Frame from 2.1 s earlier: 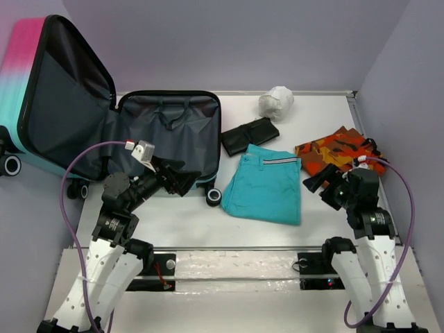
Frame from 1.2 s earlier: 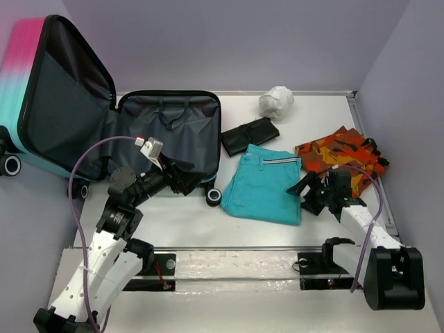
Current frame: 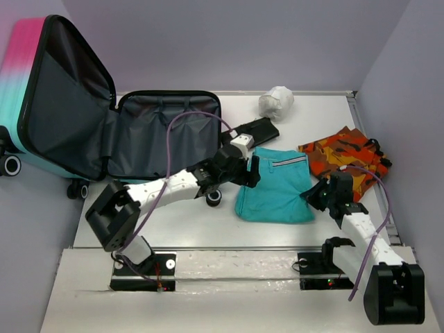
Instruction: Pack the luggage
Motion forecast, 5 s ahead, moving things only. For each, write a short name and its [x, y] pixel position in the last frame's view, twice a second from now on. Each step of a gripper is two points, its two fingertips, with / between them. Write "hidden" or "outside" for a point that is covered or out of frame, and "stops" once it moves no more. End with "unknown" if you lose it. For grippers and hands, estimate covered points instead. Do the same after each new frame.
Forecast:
folded teal shorts: [275, 187] [276, 187] [277, 185] [275, 174] [236, 132] [191, 129] [169, 145] stops
black leather pouch: [250, 136] [250, 136] [250, 136] [250, 136] [250, 136] [250, 136] [250, 136] [250, 136] [250, 136] [255, 140] [239, 136]
robot's left gripper: [242, 172]/[259, 178] [242, 177]/[256, 182] [256, 178]/[257, 178] [253, 163]/[254, 163] [223, 120]/[224, 120] [148, 105]/[149, 104] [127, 128]/[147, 118] [153, 107]/[177, 103] [153, 145]/[176, 147] [156, 152]/[178, 154] [155, 152]/[178, 154]
robot's right gripper: [303, 194]/[304, 195] [304, 194]/[305, 195] [304, 193]/[305, 194] [301, 182]/[302, 182] [271, 142]/[272, 142] [202, 120]/[203, 120] [183, 139]/[200, 144] [219, 109]/[230, 111] [261, 145]/[272, 154] [261, 141]/[261, 141] [275, 126]/[275, 126]

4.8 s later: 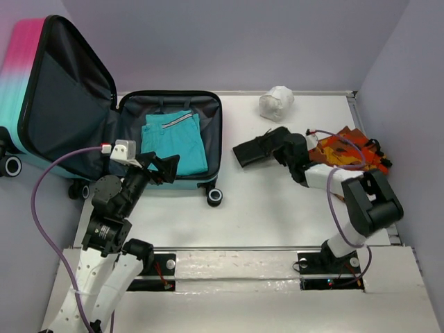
black leather pouch: [262, 146] [205, 122] [180, 128] [176, 131] stops
white wrapped bundle: [276, 103] [276, 103] [276, 103] [276, 103] [280, 105] [225, 87] [158, 134] [136, 155] stops
orange camouflage shorts: [345, 163] [345, 163] [345, 163] [345, 163] [345, 163] [345, 163] [345, 163] [345, 163] [345, 163] [323, 159] [316, 157]
robot's left gripper: [156, 152]/[178, 154] [152, 151]/[175, 152] [150, 151]/[173, 152] [152, 151]/[175, 152] [153, 151]/[175, 152] [149, 151]/[172, 152] [145, 151]/[169, 151] [153, 152]/[176, 155] [175, 158]/[195, 161] [207, 163]/[225, 165] [232, 148]/[252, 148]
robot's right gripper: [273, 147]/[273, 147] [226, 100]/[231, 102] [255, 94]/[275, 100] [271, 92]/[290, 91] [285, 96]/[285, 96] [247, 57]/[247, 57] [185, 110]/[202, 108] [300, 126]/[309, 129] [305, 163]/[315, 164] [281, 159]/[289, 158] [325, 152]/[342, 166]

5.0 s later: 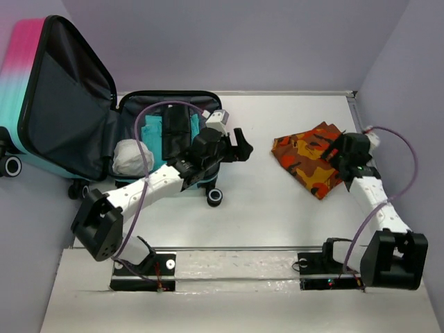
orange camouflage shorts: [316, 157] [315, 156] [315, 155] [310, 154] [302, 156] [296, 159] [294, 159] [293, 160] [292, 146] [239, 112] [171, 137]
robot's left gripper: [232, 148]/[252, 148] [250, 160]/[270, 164] [257, 151]/[278, 156] [263, 131]/[282, 135] [258, 138]/[276, 142] [268, 143]/[283, 144] [267, 146]/[279, 147] [274, 152]/[274, 152] [273, 139]/[274, 139] [219, 106]/[221, 106] [127, 123]/[149, 114]
robot's right gripper: [326, 152]/[342, 166] [340, 165]/[346, 184] [336, 167]/[337, 171] [332, 164]/[332, 166] [324, 168]/[325, 170] [320, 167]/[321, 169] [317, 167]/[318, 168] [318, 164]/[319, 165] [319, 151]/[320, 152] [266, 112]/[267, 113] [186, 117]/[201, 122]

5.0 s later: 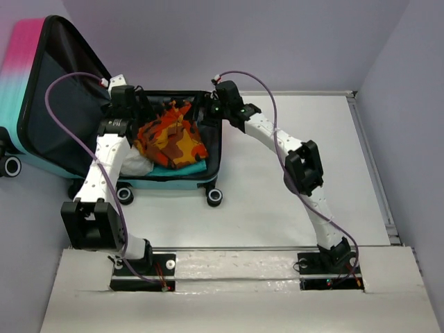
pink and teal suitcase: [103, 118] [103, 118] [103, 118] [103, 118] [103, 116] [133, 117] [157, 130] [161, 135] [161, 135] [167, 135] [206, 135]
robot's left gripper: [127, 123]/[149, 114] [89, 125]/[116, 110] [58, 185]/[81, 162] [53, 178]/[72, 163] [54, 163]/[58, 159] [100, 140]/[104, 139] [187, 149]/[204, 161] [163, 97]/[175, 96] [80, 116]/[80, 116] [83, 143]/[83, 143] [151, 160]/[151, 160]
robot's right gripper: [186, 117]/[201, 122] [211, 111]/[219, 112] [234, 139]/[241, 137] [236, 152]/[243, 149] [233, 155]/[239, 152] [231, 157]/[238, 155] [234, 150]/[242, 149] [250, 147]/[250, 147] [251, 153]/[251, 153] [253, 158]/[253, 158] [275, 154]/[275, 154]

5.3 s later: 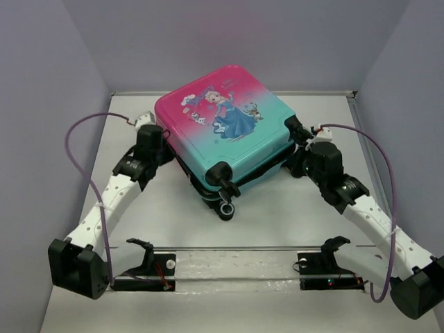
pink and teal suitcase: [229, 136] [227, 136] [224, 135] [219, 134] [210, 133] [214, 132] [220, 131] [224, 129] [227, 128] stops
robot's left gripper: [169, 150]/[170, 149] [128, 69]/[132, 66] [164, 110]/[167, 108] [141, 146]/[143, 144] [172, 182]/[174, 181] [182, 180]/[185, 178] [190, 176]/[195, 175] [215, 185]/[220, 185] [215, 173]/[221, 174] [212, 176]/[218, 176] [214, 179]/[214, 179]
robot's right gripper: [289, 157]/[290, 157] [280, 166]/[280, 166] [274, 164]/[274, 164] [266, 138]/[266, 138] [227, 80]/[244, 82] [266, 109]/[266, 109] [283, 170]/[283, 170] [284, 144]/[284, 144] [263, 171]/[268, 171] [262, 181]/[268, 179] [259, 178]/[265, 174]

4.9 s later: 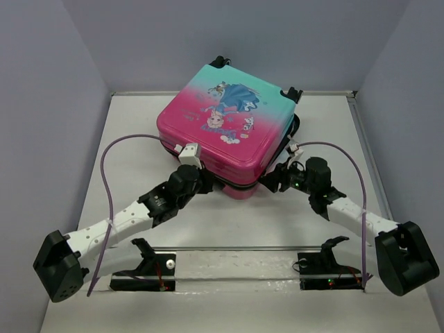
pink and teal suitcase: [228, 129] [228, 129] [229, 129] [230, 129] [231, 129] [234, 128] [237, 127] [234, 128] [234, 128] [234, 128] [239, 129]
robot's left gripper: [214, 176]/[214, 176] [222, 182]/[222, 182] [227, 181]/[227, 181] [228, 182]/[228, 182] [237, 185]/[237, 185] [243, 184]/[243, 184] [249, 182]/[249, 182] [183, 134]/[192, 131] [152, 115]/[158, 110] [166, 115]/[172, 110] [171, 142]/[176, 137]
robot's right gripper: [259, 178]/[265, 174] [255, 183]/[259, 180] [254, 187]/[259, 183] [263, 178]/[264, 177] [263, 179]/[263, 179] [260, 187]/[260, 187] [252, 198]/[252, 198] [244, 198]/[244, 198] [248, 207]/[261, 205] [295, 167]/[296, 167] [290, 142]/[292, 142]

